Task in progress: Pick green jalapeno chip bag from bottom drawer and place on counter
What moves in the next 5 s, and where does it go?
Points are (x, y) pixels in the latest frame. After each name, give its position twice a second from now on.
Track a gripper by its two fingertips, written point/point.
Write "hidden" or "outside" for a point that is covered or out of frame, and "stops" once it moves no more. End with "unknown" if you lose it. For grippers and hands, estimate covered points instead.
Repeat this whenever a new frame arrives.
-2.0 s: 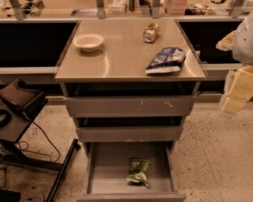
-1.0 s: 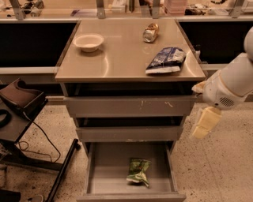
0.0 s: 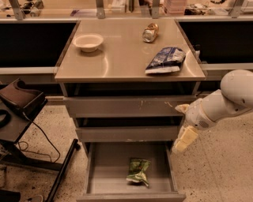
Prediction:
robot gripper: (175, 152)/(176, 108) (174, 154)/(176, 115) (173, 155)/(176, 118) (162, 162)/(166, 127) (145, 174)/(154, 143) (138, 174)/(152, 148) (137, 170)/(152, 148) (138, 166)/(153, 146) (137, 168)/(151, 150) (137, 173)/(149, 158) (135, 176)/(146, 162)

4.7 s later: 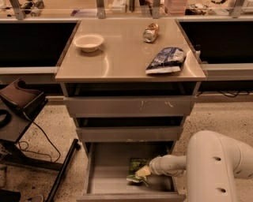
green jalapeno chip bag: (138, 172) (138, 172) (138, 172) (138, 171) (139, 171) (140, 169) (138, 173) (145, 165) (155, 149) (164, 149) (174, 149)
robot gripper: (136, 174)/(148, 160) (134, 177)/(145, 163) (131, 181)/(143, 166) (129, 182)/(141, 168) (130, 181)/(138, 170) (135, 176)/(140, 170) (134, 179)/(139, 173) (142, 171)/(148, 165) (152, 157)/(161, 151) (162, 158)/(173, 153) (172, 159)/(184, 154)

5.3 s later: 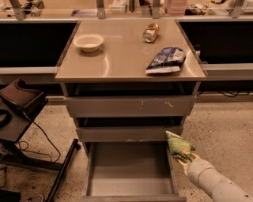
green jalapeno chip bag: (181, 148) (173, 145) (161, 142) (150, 136) (145, 129) (140, 97) (133, 72) (126, 51) (130, 35) (141, 20) (149, 11)
robot gripper: (179, 160)/(192, 154) (171, 157)/(184, 150) (160, 155)/(173, 147) (149, 149)/(162, 139) (143, 142)/(157, 133) (139, 110)/(155, 98) (133, 86)/(150, 72) (125, 66)/(143, 50) (128, 46)/(144, 31) (138, 28)/(149, 14) (144, 18)/(153, 7)

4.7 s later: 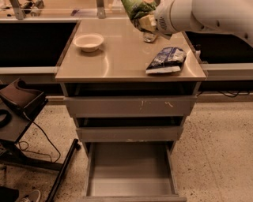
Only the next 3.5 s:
green jalapeno chip bag: (144, 15) (149, 17) (146, 32) (144, 42) (143, 46) (143, 46) (143, 47) (140, 51)
robot gripper: (141, 22)/(151, 8) (144, 23)/(153, 12) (142, 36)/(150, 26) (140, 46)/(148, 36) (139, 50)/(147, 40) (139, 50)/(147, 40) (139, 50)/(147, 40) (134, 52)/(147, 36)

